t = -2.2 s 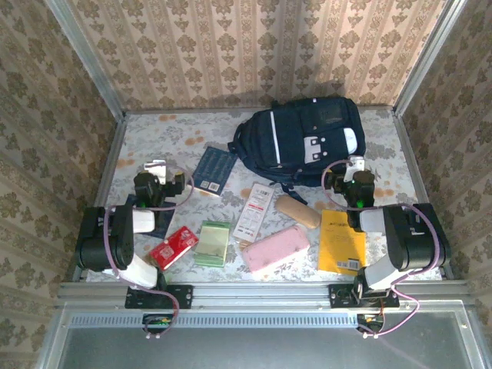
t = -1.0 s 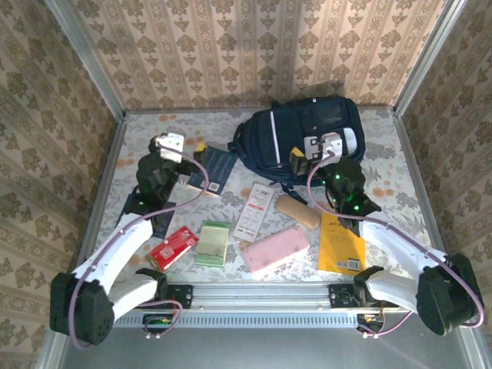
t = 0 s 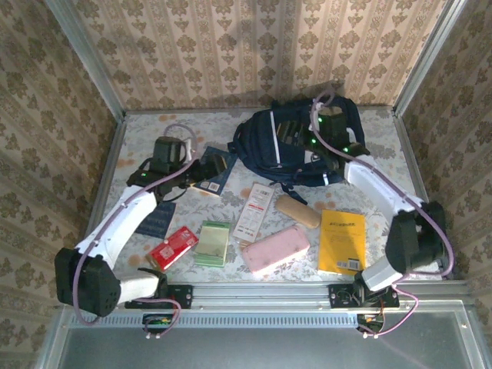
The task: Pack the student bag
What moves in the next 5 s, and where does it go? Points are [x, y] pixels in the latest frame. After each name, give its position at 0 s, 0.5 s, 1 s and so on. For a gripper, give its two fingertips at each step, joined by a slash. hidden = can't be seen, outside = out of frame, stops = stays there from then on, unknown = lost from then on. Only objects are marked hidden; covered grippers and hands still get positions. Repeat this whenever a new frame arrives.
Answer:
robot's left gripper: [201, 175]/[222, 165] [204, 168]/[226, 161] [209, 171]/[230, 163] [213, 169]/[233, 164] [237, 153]/[253, 158] [257, 172]/[269, 178] [269, 171]/[280, 177] [267, 178]/[276, 184] [271, 176]/[279, 182] [277, 172]/[282, 176] [278, 176]/[278, 176]
robot's right gripper: [282, 129]/[302, 135] [278, 138]/[287, 141] [271, 145]/[273, 145] [270, 147]/[271, 147] [277, 128]/[278, 128] [284, 123]/[285, 123] [286, 116]/[286, 116] stops

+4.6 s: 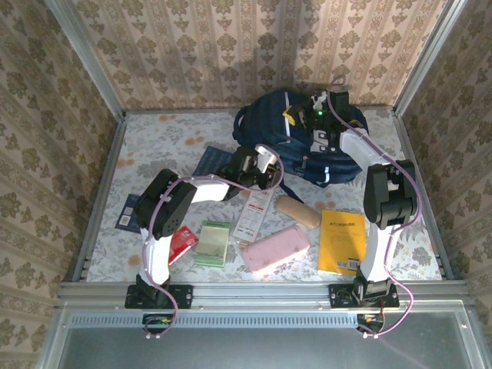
navy backpack: [301, 138] [300, 141] [300, 144] [299, 148] [297, 152] [298, 156] [305, 157] [316, 155] [324, 154] [326, 154] [328, 149]
robot's left gripper: [278, 172]/[281, 175] [277, 176]/[277, 176] [267, 178]/[267, 179] [255, 173]/[255, 173] [239, 168]/[239, 168] [234, 168]/[235, 168] [264, 178]/[265, 178] [283, 185]/[283, 185] [285, 184]/[286, 184] [288, 181]/[288, 181] [288, 179]/[289, 179]
robot's right gripper: [284, 113]/[284, 114] [283, 117]/[283, 118] [279, 124]/[279, 124] [275, 128]/[275, 128] [273, 132]/[273, 132] [270, 134]/[284, 135] [304, 149]/[312, 154] [299, 173]/[304, 190] [296, 171]/[297, 191] [295, 172]/[295, 192] [299, 167]/[300, 176]

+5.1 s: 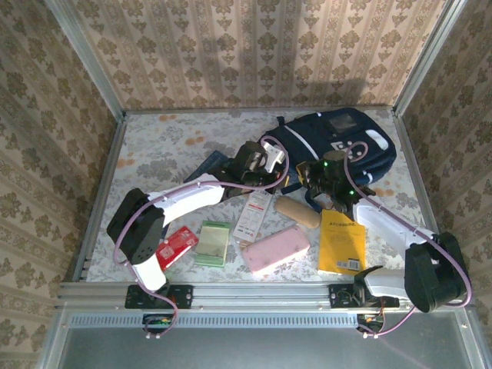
navy backpack: [329, 148] [326, 144] [324, 144] [321, 147] [319, 150] [319, 155] [319, 158] stops
robot's left gripper: [287, 179]/[288, 179] [281, 179]/[281, 179] [274, 177]/[274, 177] [260, 172]/[260, 172] [256, 176]/[256, 176] [262, 180]/[263, 180] [265, 176]/[265, 176] [264, 180]/[264, 180] [266, 179]/[266, 180] [266, 180]/[267, 180] [260, 171]/[261, 171]
robot's right gripper: [299, 168]/[299, 171] [297, 171]/[298, 172] [296, 170]/[297, 171] [301, 176]/[303, 178] [305, 179]/[313, 186] [284, 179]/[299, 177] [290, 170]/[299, 176] [286, 184]/[297, 181] [279, 193]/[289, 187] [284, 188]/[285, 188] [288, 188]/[288, 188]

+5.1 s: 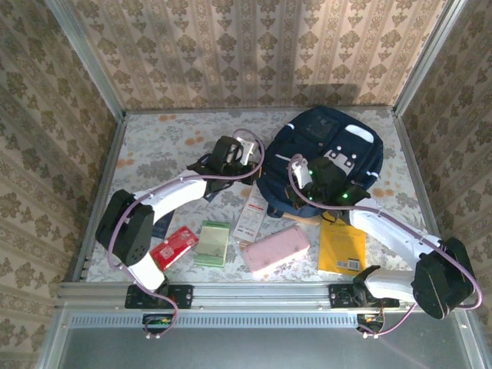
navy backpack: [321, 161] [329, 169] [327, 171] [326, 173] [327, 174] [321, 169] [312, 161] [291, 146] [286, 141] [287, 145] [286, 146]
tan glasses case: [298, 214] hidden hidden hidden hidden hidden hidden [287, 197] [283, 193] stops
robot's left gripper: [258, 170]/[258, 170] [265, 157]/[266, 157] [266, 156]/[269, 156] [236, 151]/[246, 145] [264, 173]/[272, 165] [275, 161]/[276, 160] [270, 153]/[271, 152] [238, 142]/[238, 141] [243, 142]/[243, 141] [242, 150]/[242, 149] [244, 151]/[245, 150]
robot's right gripper: [287, 189]/[288, 188] [291, 193]/[292, 192] [290, 195]/[291, 194] [279, 201]/[279, 200] [277, 199]/[278, 198] [282, 189]/[296, 180] [332, 193]/[333, 193] [306, 193]/[313, 195] [268, 169]/[278, 158] [265, 169]/[270, 156] [263, 174]/[267, 158]

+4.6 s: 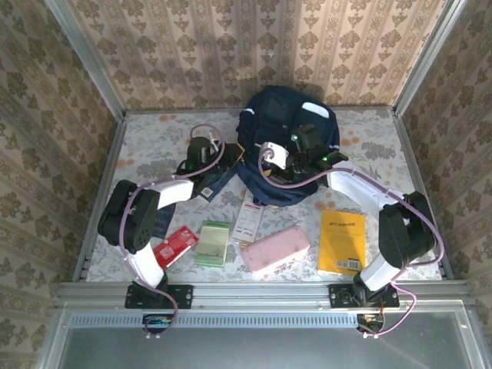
navy backpack: [287, 145] [286, 146] [285, 146] [284, 147] [287, 151] [286, 156] [287, 156] [288, 156] [287, 156] stops
tan glasses case: [283, 193] [284, 194] [285, 195] [287, 197] [291, 201] [294, 205] stops
robot's left gripper: [243, 150]/[244, 149] [244, 151]/[244, 150] [245, 153]/[245, 152] [242, 154]/[244, 152] [227, 140]/[238, 139] [239, 166]/[248, 166] [248, 176]/[256, 178] [248, 180]/[253, 181] [251, 181]/[253, 181] [241, 174]/[241, 174] [236, 162]/[237, 162]
robot's right gripper: [265, 172]/[269, 158] [262, 173]/[267, 157] [264, 167]/[267, 156] [264, 161]/[264, 160] [276, 160]/[276, 159] [279, 161]/[279, 160] [279, 160]/[279, 159] [279, 157]/[279, 156] [279, 157]/[279, 156] [276, 159]/[276, 158] [275, 160]/[276, 159]

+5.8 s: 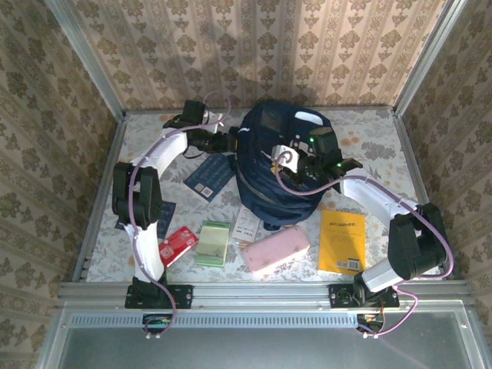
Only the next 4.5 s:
robot's left gripper: [227, 148]/[236, 147] [209, 139]/[223, 137] [217, 176]/[234, 178] [196, 217]/[214, 215] [206, 238]/[211, 237] [209, 252]/[212, 251] [212, 258]/[212, 258] [213, 255]/[213, 255] [208, 256]/[215, 257] [211, 259]/[213, 259]
robot's right gripper: [271, 168]/[272, 167] [266, 168]/[270, 156] [273, 154]/[275, 153] [258, 200]/[265, 195] [220, 208]/[226, 204] [217, 210]/[225, 207] [216, 215]/[225, 211] [218, 221]/[228, 217] stops

